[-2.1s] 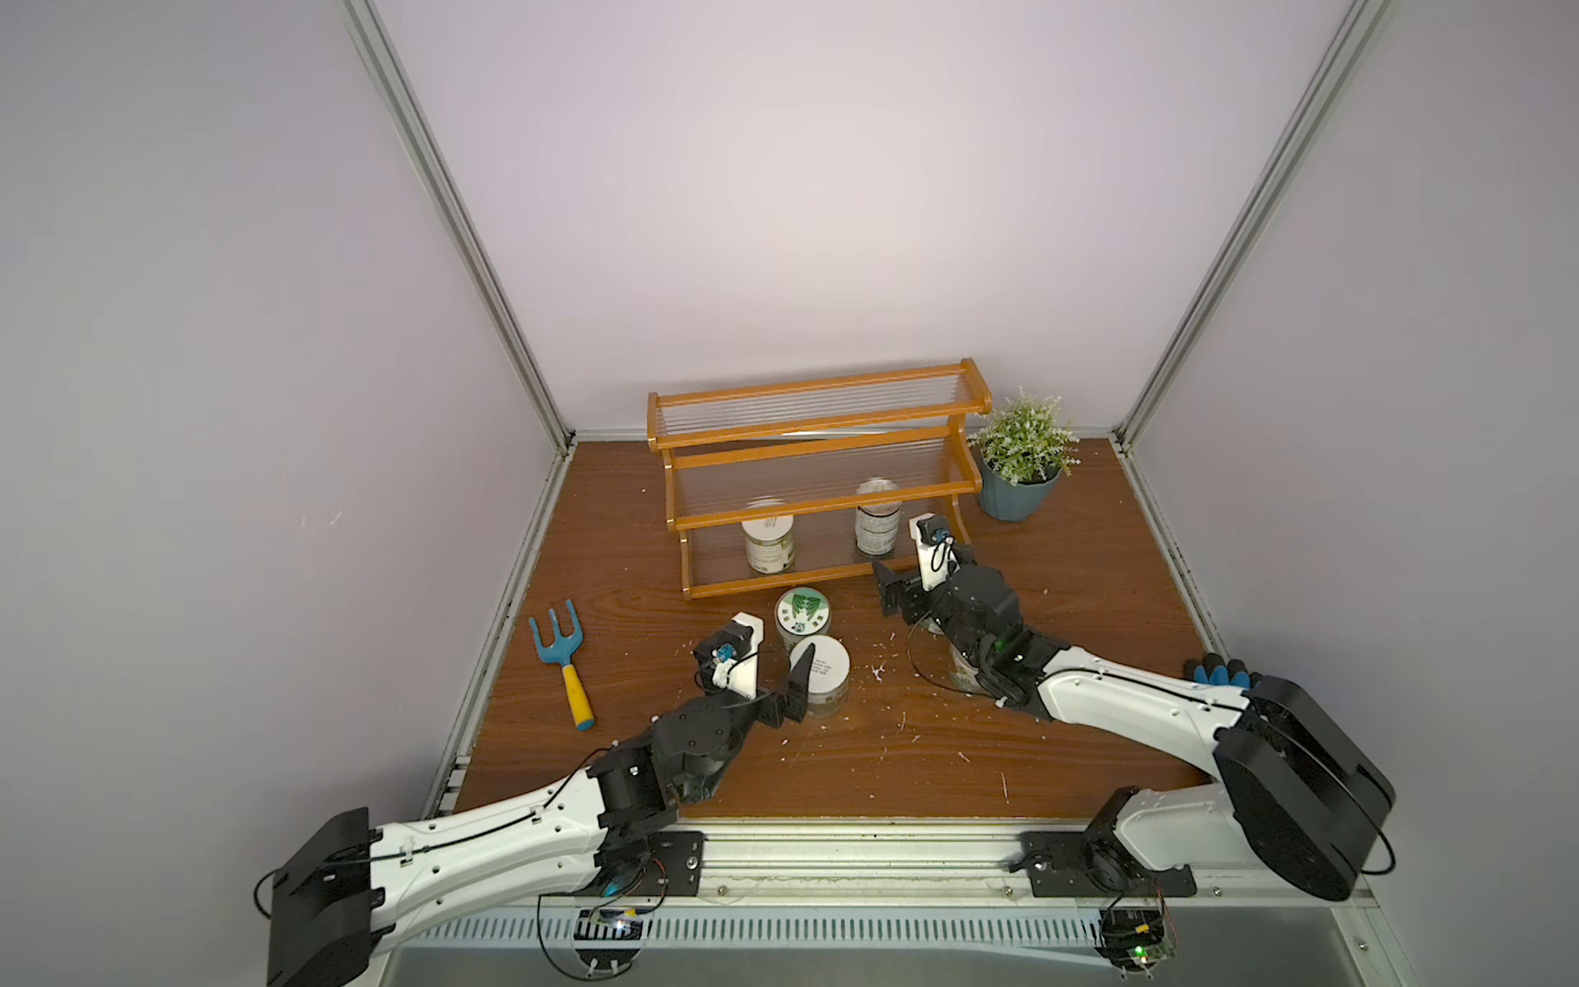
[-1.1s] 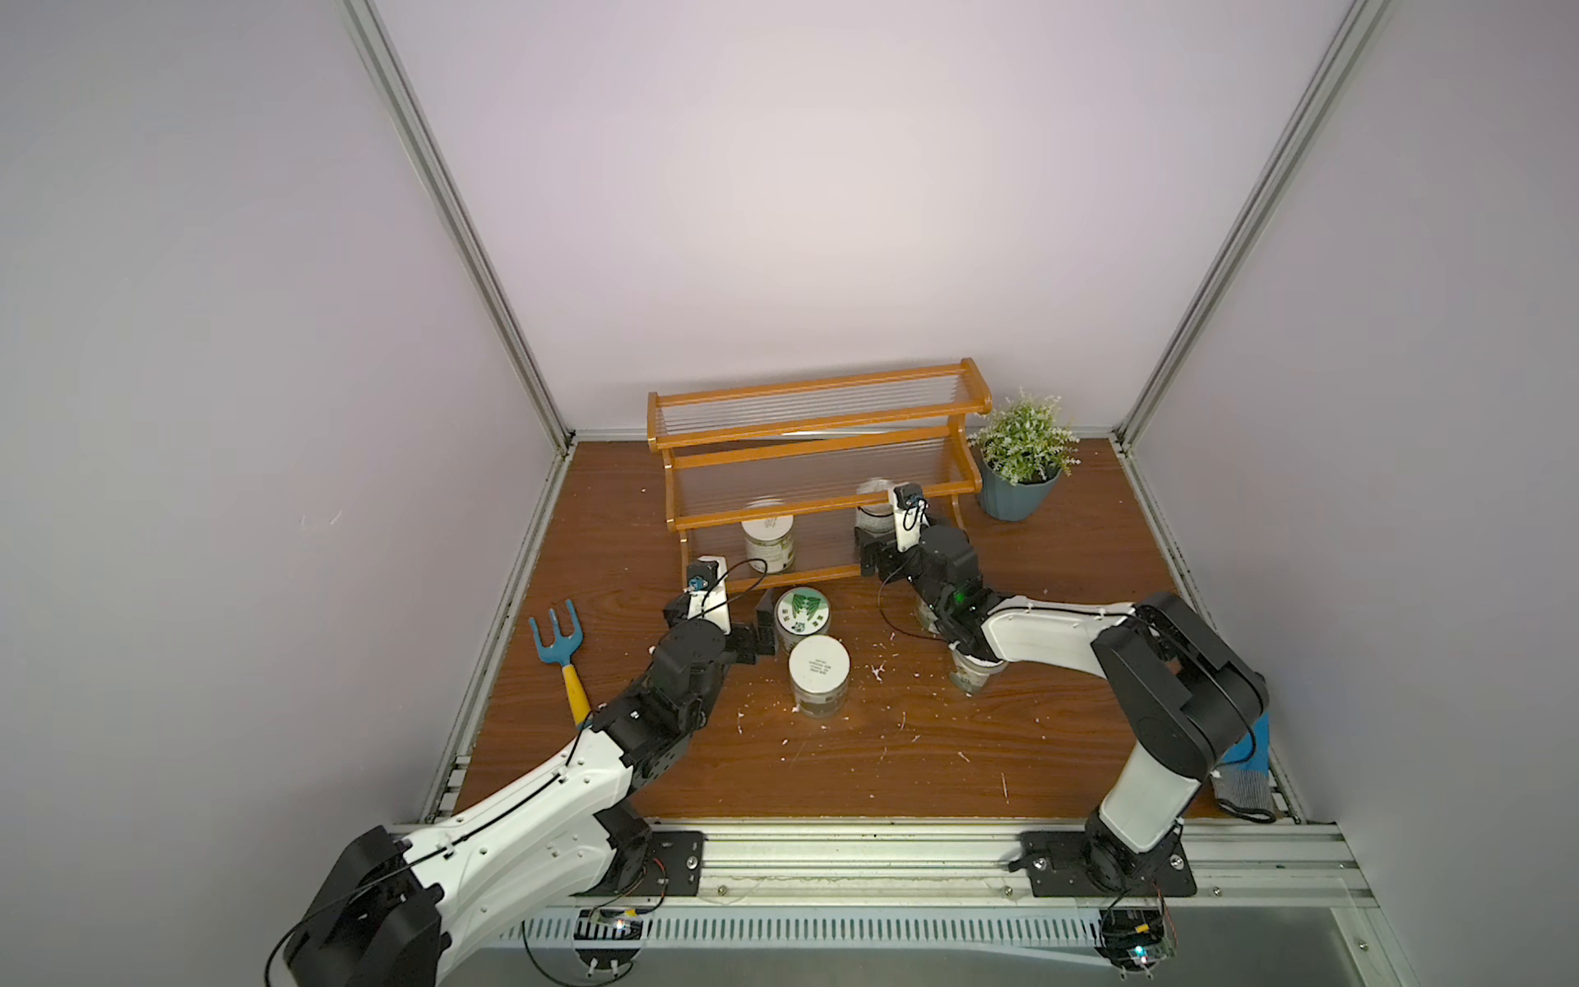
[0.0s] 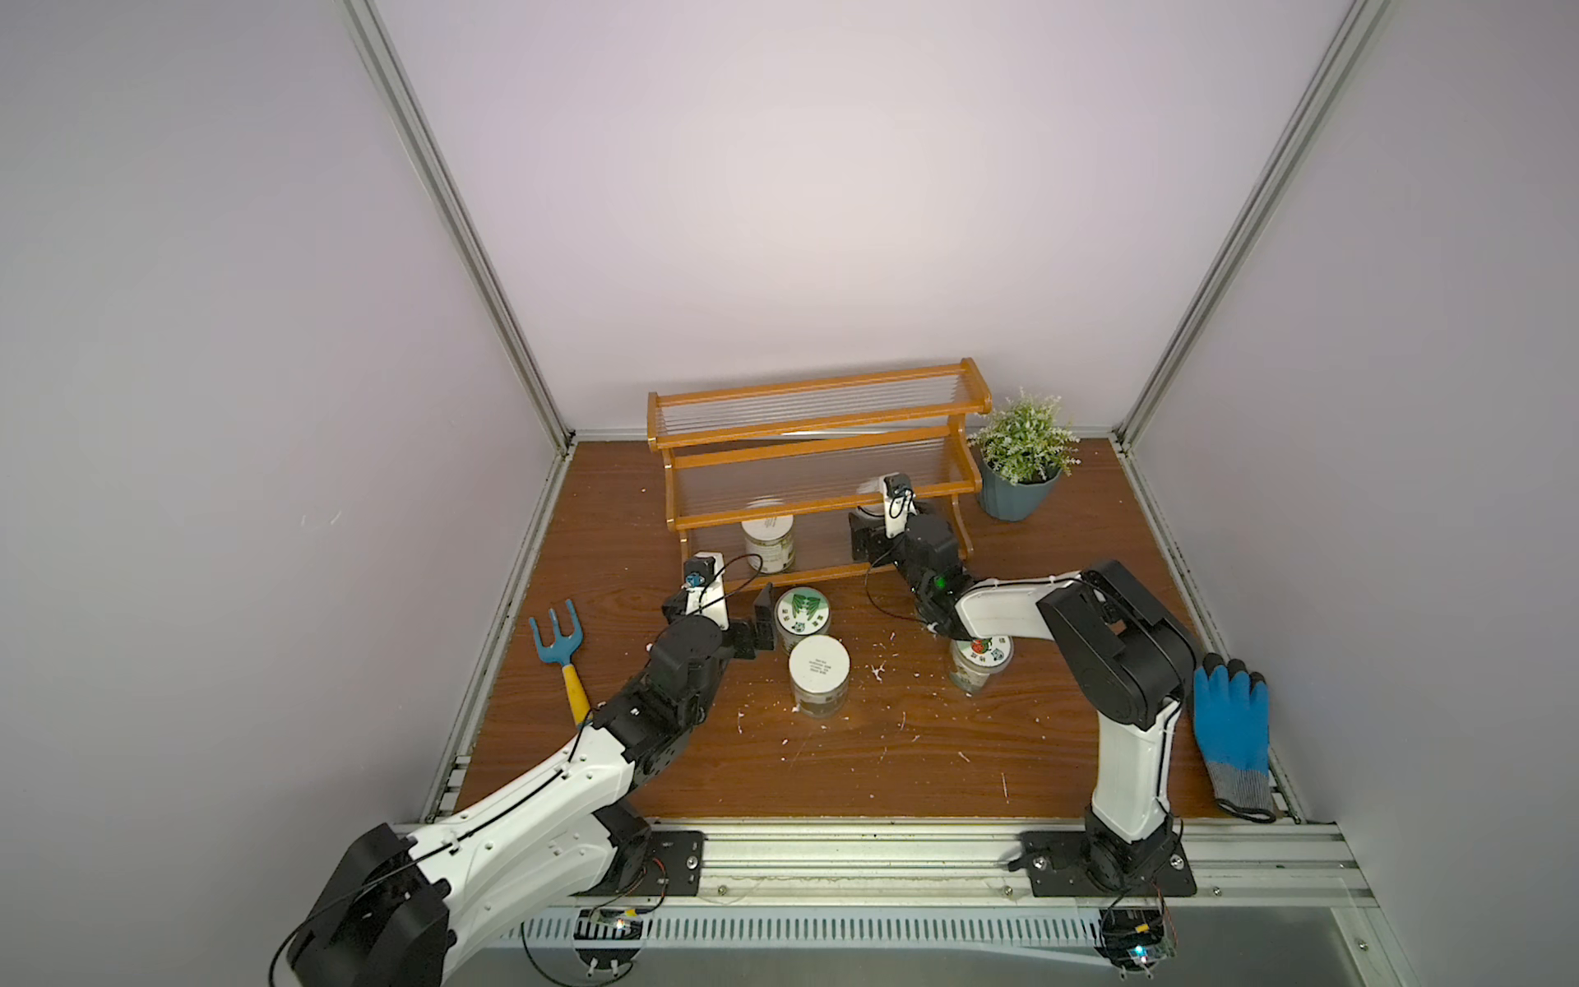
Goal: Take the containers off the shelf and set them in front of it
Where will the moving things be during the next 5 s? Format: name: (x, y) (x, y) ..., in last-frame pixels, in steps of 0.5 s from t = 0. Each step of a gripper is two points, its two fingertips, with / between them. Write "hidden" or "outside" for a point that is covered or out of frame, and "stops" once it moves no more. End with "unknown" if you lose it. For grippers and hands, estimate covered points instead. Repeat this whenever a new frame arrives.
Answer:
silver tin can: (876, 516) (878, 513) (876, 521) (876, 545) (882, 576) (907, 641) (958, 680) (986, 694) (1002, 699) stops
robot's right gripper: (851, 512)/(903, 498) (859, 509)/(898, 499) (857, 514)/(896, 503) (855, 538)/(893, 525) (859, 574)/(898, 553) (879, 660)/(919, 632) (934, 677)/(980, 662) (961, 691)/(1010, 684) (980, 689)/(1031, 693) stops

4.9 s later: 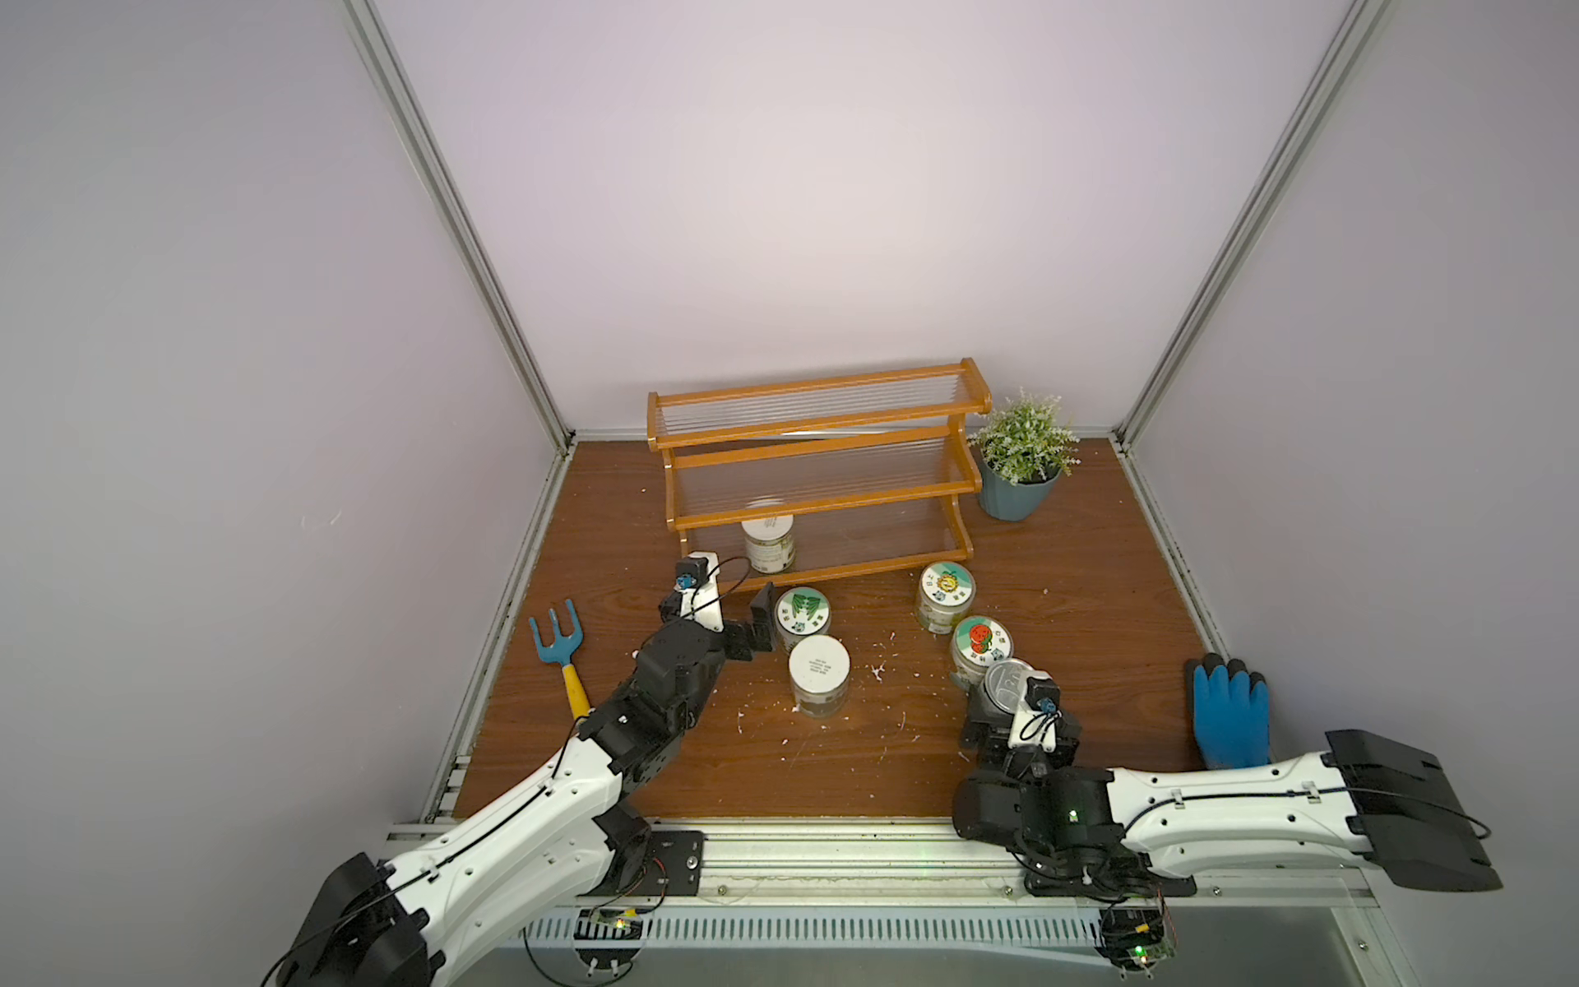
robot's left gripper: (706, 580)/(770, 585) (706, 580)/(770, 585) (707, 580)/(770, 585) (707, 572)/(771, 576) (735, 554)/(798, 558) (743, 546)/(803, 544) (744, 547)/(803, 544) (748, 546)/(806, 544) (745, 541)/(802, 538) (741, 535)/(798, 530) (746, 534)/(792, 530)
robot's right gripper: (970, 689)/(1039, 693) (961, 677)/(1031, 679) (970, 672)/(1043, 676) (963, 640)/(1037, 638) (939, 583)/(1009, 574) (930, 565)/(996, 555) stops

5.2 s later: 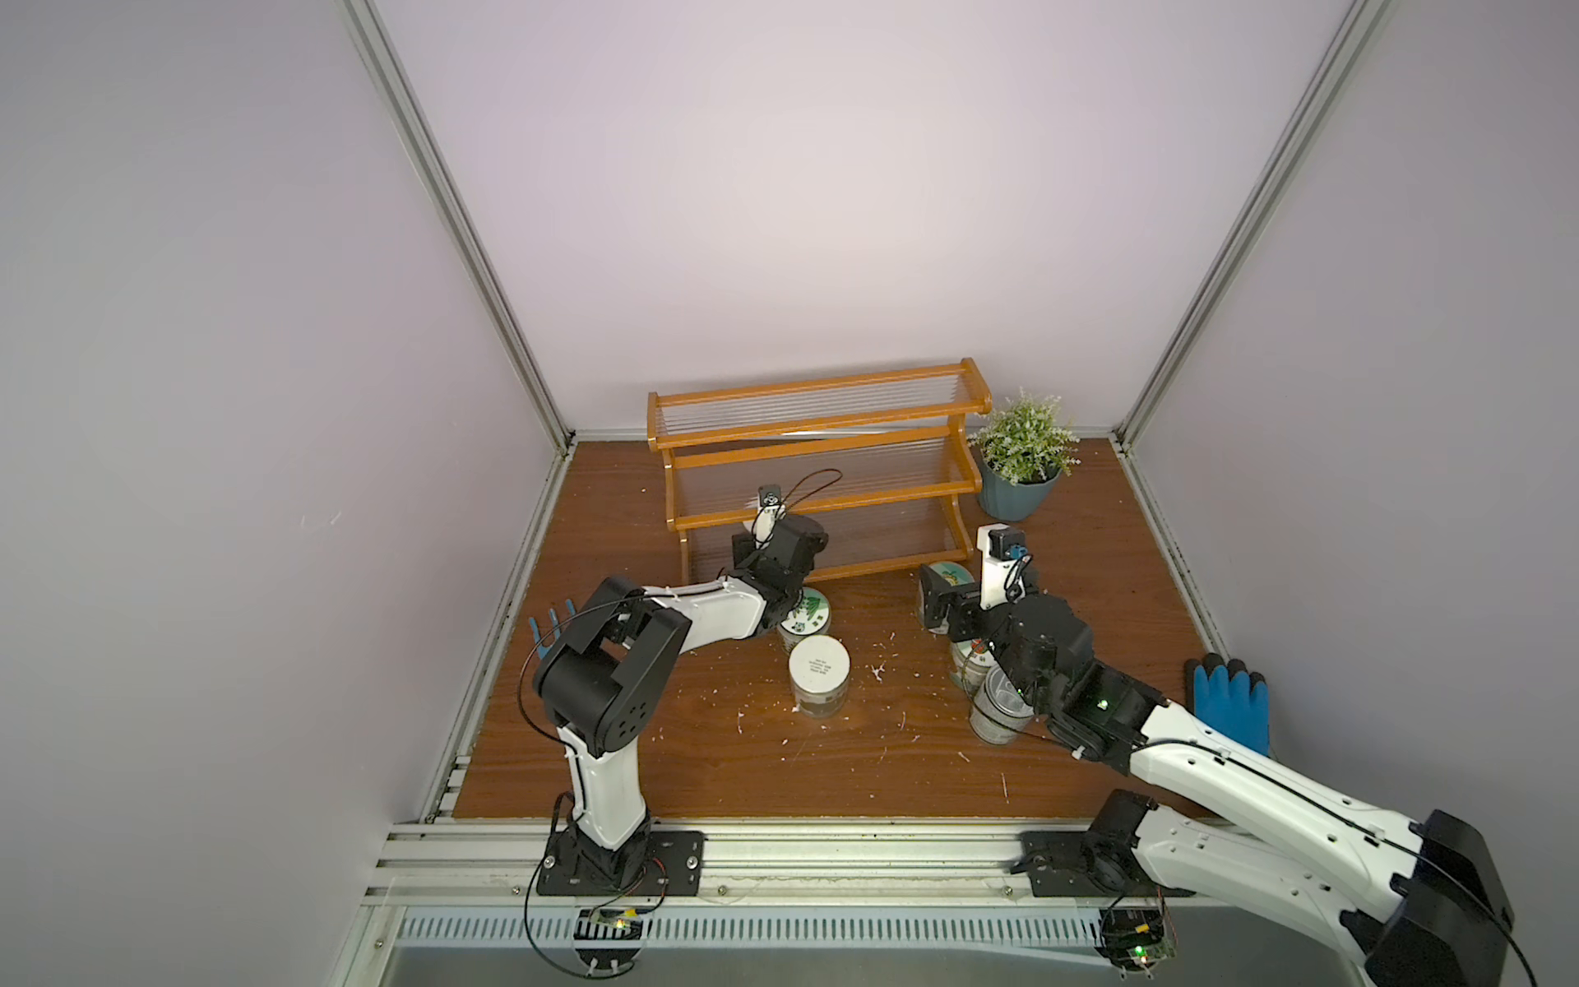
white-lidded jar: (770, 533) (765, 532) (753, 533) (747, 546) (741, 559) (739, 573) (773, 598) (826, 641) (851, 692) (841, 723) (842, 733)
robot's left gripper: (746, 534)/(792, 530) (744, 535)/(789, 532) (736, 534)/(783, 530) (729, 548)/(777, 546) (716, 563)/(766, 561) (716, 576)/(769, 577) (744, 596)/(800, 609) (796, 635)/(851, 665) (827, 683)/(878, 724) (812, 711)/(856, 758) (817, 718)/(857, 764)
robot's right gripper: (921, 566)/(985, 554) (921, 566)/(985, 554) (922, 566)/(986, 554) (925, 568)/(988, 555) (930, 569)/(994, 556) (928, 573)/(991, 559) (931, 576)/(994, 562) (933, 576)/(997, 562) (948, 576)/(1013, 564) (954, 581)/(1019, 568) (960, 585)/(1025, 572)

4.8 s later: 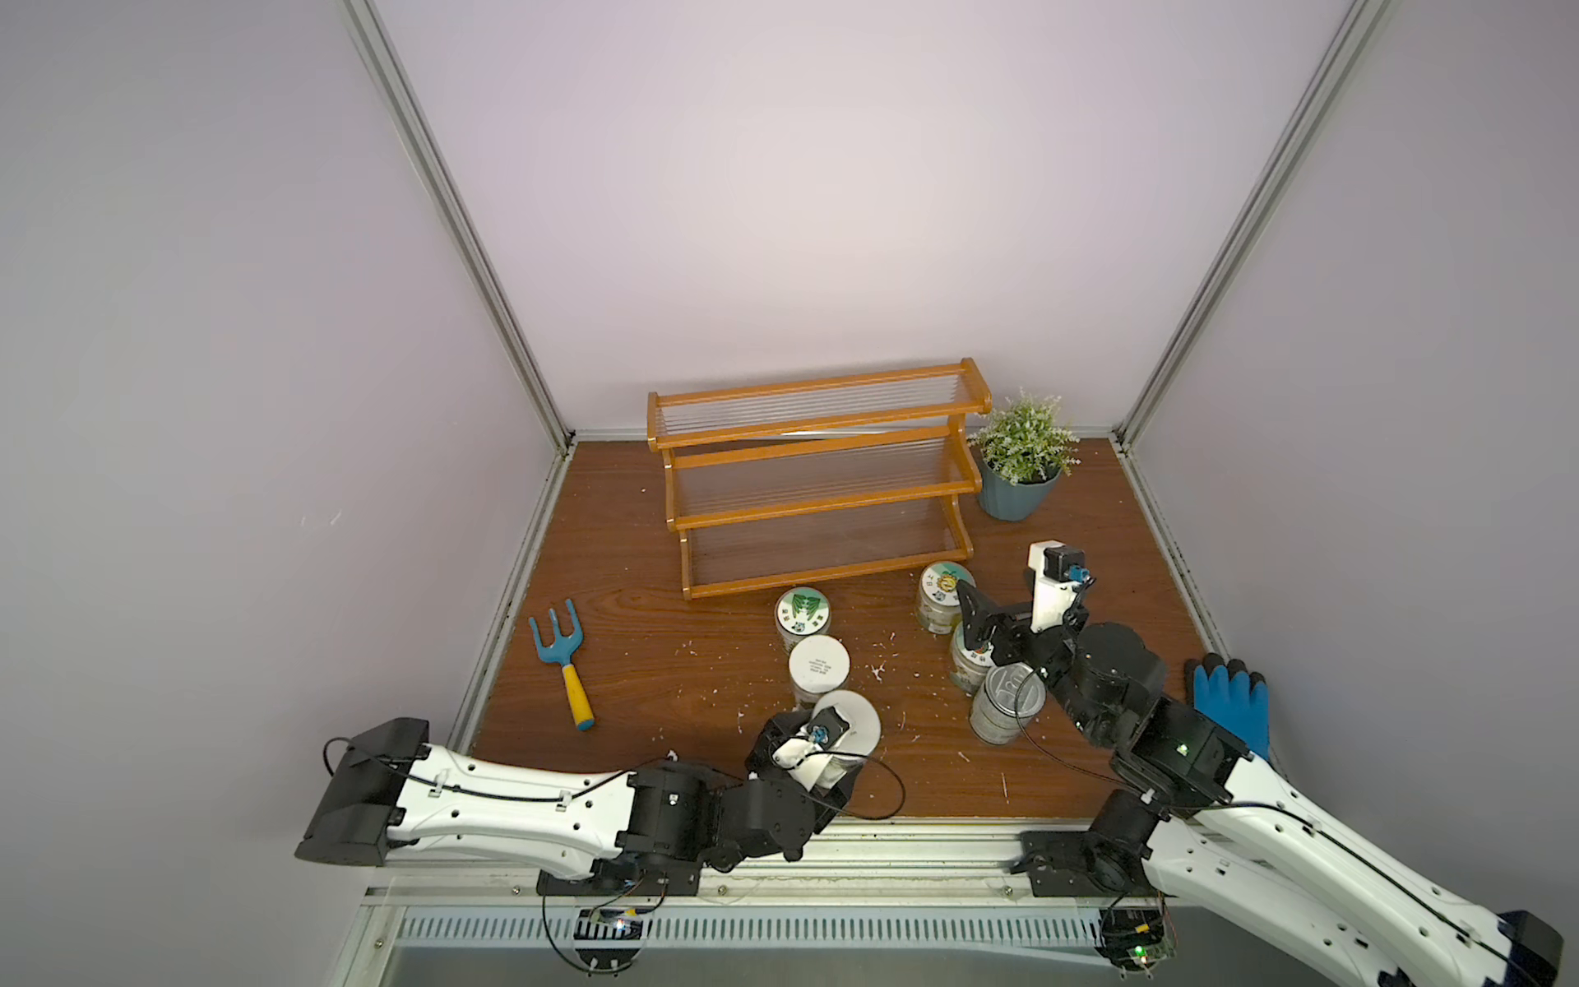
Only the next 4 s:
robot's left gripper: (816, 718)/(857, 765) (812, 713)/(852, 757) (811, 715)/(853, 761) (806, 709)/(856, 765) (776, 664)/(838, 711) (674, 610)/(750, 617) (636, 585)/(706, 580) (617, 590)/(683, 585) (609, 579)/(672, 572)
robot's right gripper: (957, 582)/(1022, 570) (969, 580)/(1035, 567) (969, 583)/(1035, 569) (970, 583)/(1036, 568) (974, 589)/(1042, 578) (1034, 570)/(1104, 579) (1044, 583)/(1112, 593) (1033, 579)/(1099, 584) (1030, 580)/(1096, 584)

